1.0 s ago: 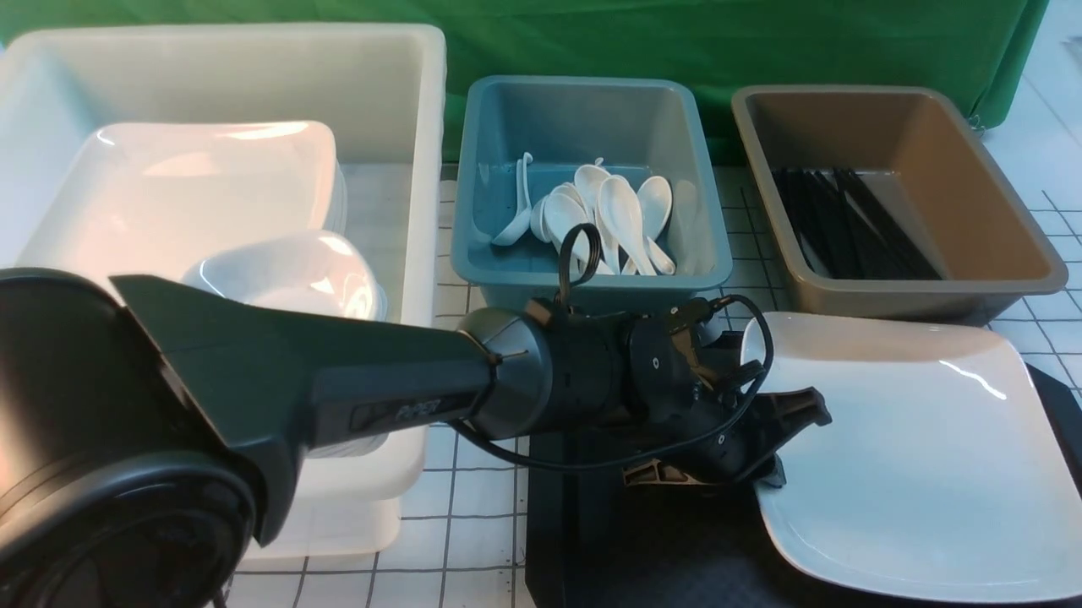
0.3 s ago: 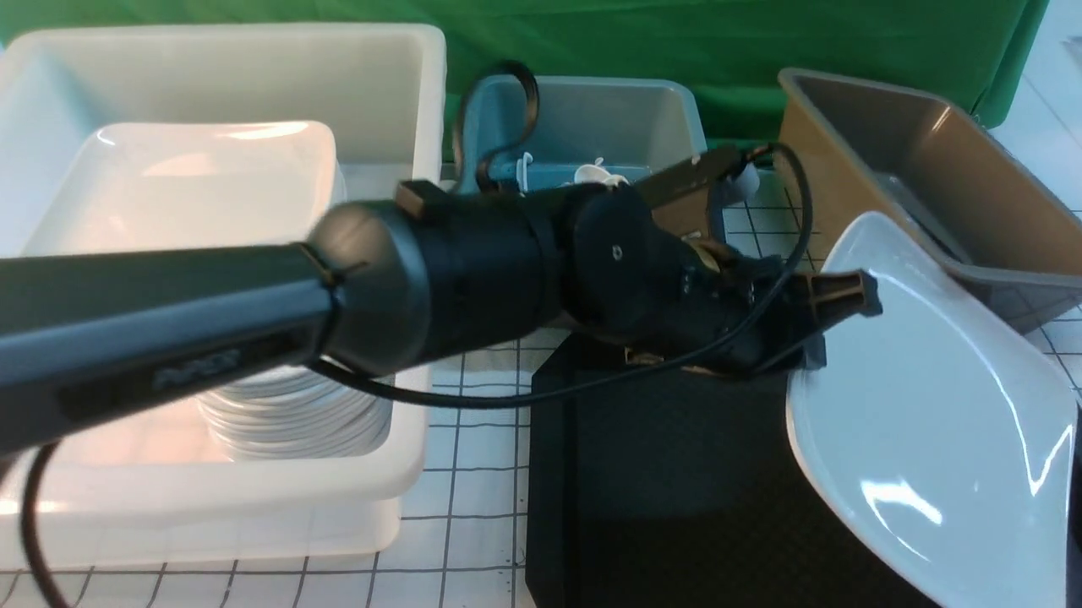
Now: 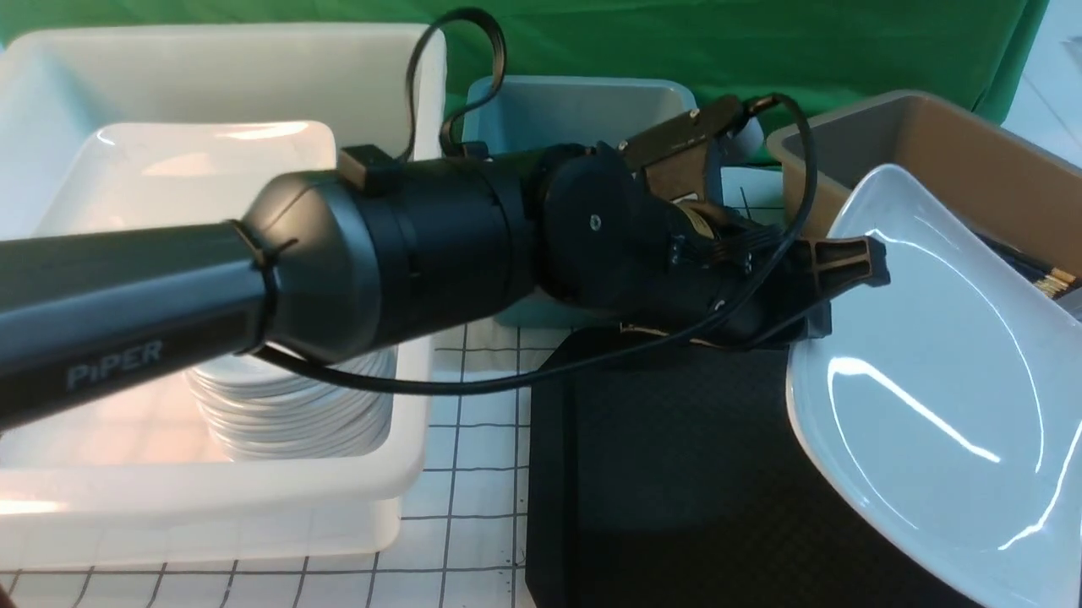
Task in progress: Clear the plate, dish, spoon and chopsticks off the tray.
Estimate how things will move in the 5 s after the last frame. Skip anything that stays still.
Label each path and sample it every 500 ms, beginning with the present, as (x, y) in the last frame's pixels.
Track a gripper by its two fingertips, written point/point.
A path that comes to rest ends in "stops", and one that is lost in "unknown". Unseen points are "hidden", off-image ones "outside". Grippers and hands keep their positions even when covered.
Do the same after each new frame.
white square plate: (953, 402) (876, 257) (338, 3) (248, 84) (176, 153) (176, 175) (176, 196) (176, 209) stops
robot's left gripper: (814, 314)/(820, 313) (735, 193)/(741, 191) outside outside (40, 172)/(43, 170) (42, 207)/(47, 204) outside/(11, 178) outside (191, 263)/(191, 262) (306, 258)/(308, 258) (316, 256)/(317, 256)

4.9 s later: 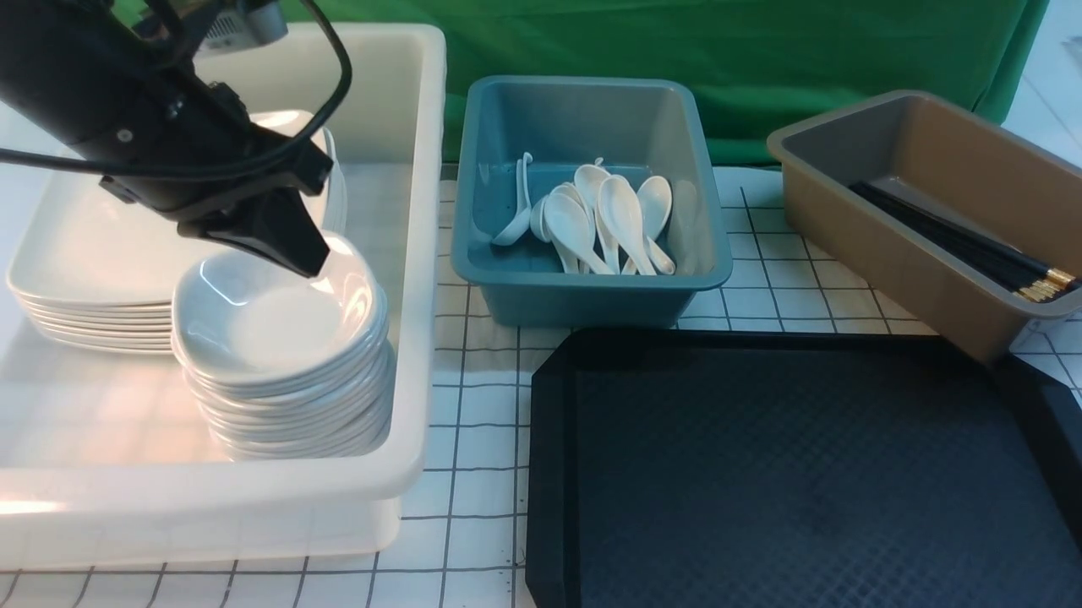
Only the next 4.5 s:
robot's left gripper: (316, 256)/(318, 256) (316, 256)/(317, 256) (316, 256)/(318, 256) (305, 222)/(306, 222) (197, 271)/(199, 271) (108, 324)/(109, 324) (33, 328)/(36, 328) (9, 523)/(12, 523) (8, 541)/(11, 541) (16, 541)/(19, 541)

